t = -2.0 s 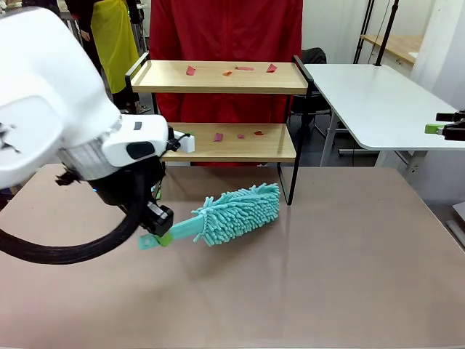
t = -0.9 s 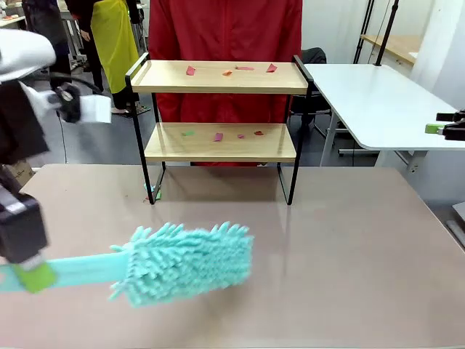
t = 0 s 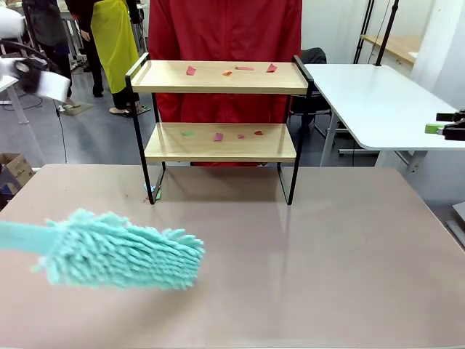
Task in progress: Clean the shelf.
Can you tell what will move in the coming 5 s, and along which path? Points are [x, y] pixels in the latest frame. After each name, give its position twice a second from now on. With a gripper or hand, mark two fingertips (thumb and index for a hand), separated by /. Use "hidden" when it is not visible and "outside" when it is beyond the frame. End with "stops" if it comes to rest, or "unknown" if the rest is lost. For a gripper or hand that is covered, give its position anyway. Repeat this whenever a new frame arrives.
teal microfiber duster: [91, 249] [40, 241] [29, 260] [28, 260] [28, 260] [28, 260] [28, 260] [28, 260] [30, 255] [35, 249] [71, 220]
hand on the left: outside outside outside outside outside [205, 108]/[198, 111] [228, 48]/[222, 51] [229, 56]/[223, 60] stops

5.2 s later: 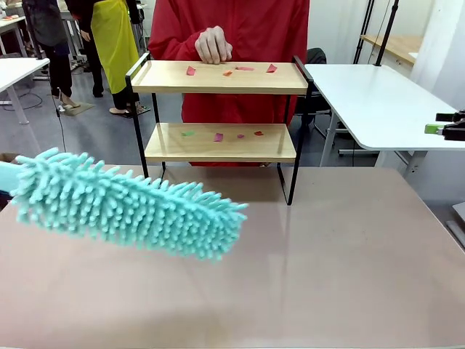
teal microfiber duster: [94, 202] [207, 93] [280, 41] [310, 29] [333, 18] [316, 18] [298, 27] [294, 46] [288, 57] [279, 63] [264, 67]
red paper scrap: [272, 68] hidden hidden hidden [272, 68] [272, 68] [272, 68] [272, 68] [267, 69] [260, 69] [254, 70]
robot's left gripper: outside [16, 107]/[22, 107] [148, 56]/[147, 59] [163, 52]/[162, 56] [289, 16]/[280, 20] [320, 14]/[311, 18] [306, 39]/[298, 41] [310, 53]/[303, 55] [308, 78]/[301, 79] [305, 84]/[298, 85] [279, 89]/[273, 90]

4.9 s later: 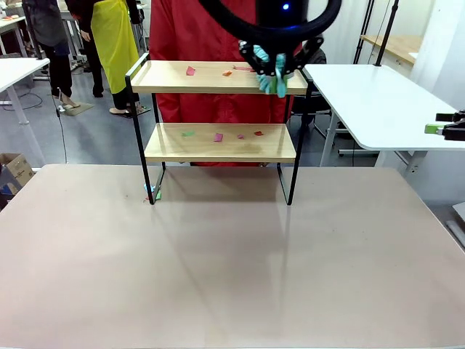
teal microfiber duster: [272, 67] [232, 68] [187, 66] [150, 66] [124, 56] [108, 44] [113, 39] [127, 31] [173, 39] [229, 67] [233, 129]
red paper scrap: [190, 71] [190, 71] [165, 71] [155, 99] [192, 160] [200, 172] stops
orange paper scrap: [227, 73] [217, 75] hidden hidden [173, 166] stops
pinkish-red paper strip: [243, 68] hidden hidden hidden [122, 190] stops
red paper scrap: [254, 70] hidden hidden hidden hidden hidden [127, 172] stops
robot's left gripper: [288, 88]/[282, 89] [245, 90]/[238, 91] [193, 88]/[186, 88] [153, 91]/[147, 91] [131, 77]/[124, 75] [115, 65]/[107, 63] [114, 59]/[107, 59] [93, 49]/[87, 51] [96, 66]/[93, 67] [98, 81]/[99, 80] [107, 121]/[110, 119]

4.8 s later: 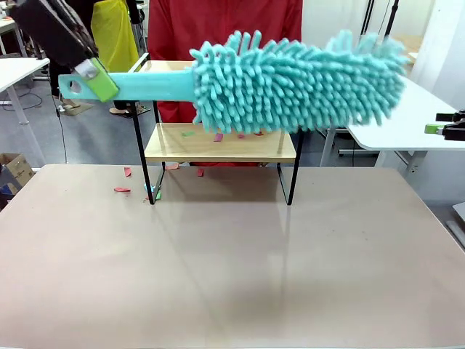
teal microfiber duster: [262, 84] [190, 196] [98, 229] [87, 229] [79, 229] [80, 230] [80, 230] [80, 230] [80, 230] [80, 230] [139, 218]
hand on the right: outside outside outside outside outside outside [231, 110]/[232, 115] [232, 122]/[233, 128] [233, 122]/[234, 128] [233, 122]/[234, 128] [241, 122]/[243, 127]
robot's left gripper: [113, 97]/[115, 96] [68, 147]/[71, 145] outside outside outside outside outside outside outside outside outside

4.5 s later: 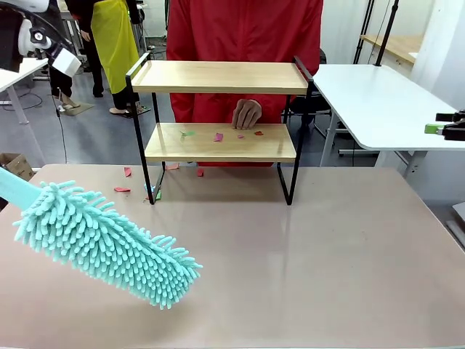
teal microfiber duster: [80, 230] [139, 218] [198, 207] [235, 192] [238, 173] [241, 153] [248, 142] [257, 134] [263, 130] [268, 130] [273, 129]
hand on the right: [233, 122]/[234, 128] [241, 122]/[243, 127] [249, 122]/[252, 127] [254, 121]/[258, 127] outside outside outside outside outside outside outside
robot's left gripper: outside outside [63, 159]/[67, 158] [159, 171]/[159, 171] [185, 186]/[181, 186] [192, 161]/[186, 161] [215, 152]/[210, 152] [240, 146]/[234, 145] [244, 147]/[238, 146] [262, 140]/[256, 140] [287, 149]/[281, 149]

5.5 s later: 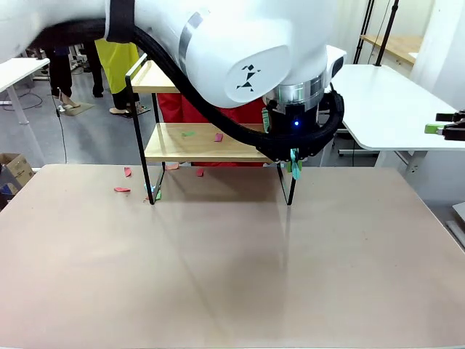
teal microfiber duster: [283, 138] [280, 143] [264, 146] [230, 147] [189, 148] [168, 144] [160, 138] [153, 132] [176, 131] [196, 131] [200, 131]
green paper scrap: [188, 134] [188, 134] [188, 134] [188, 134] hidden hidden hidden [131, 185] stops
magenta paper scrap: [218, 137] [218, 137] [218, 137] hidden hidden hidden hidden [104, 193] stops
small red paper scrap: hidden [259, 133] hidden hidden hidden hidden hidden [161, 172] hidden hidden [161, 172]
robot's left gripper: [301, 169]/[295, 169] [300, 178]/[294, 179] [285, 177]/[279, 178] [238, 181]/[232, 181] [192, 180]/[187, 179] [148, 178]/[142, 177] [149, 168]/[143, 167] [152, 172]/[146, 171] [175, 163]/[170, 162] [166, 163]/[161, 161] [145, 161]/[142, 159]

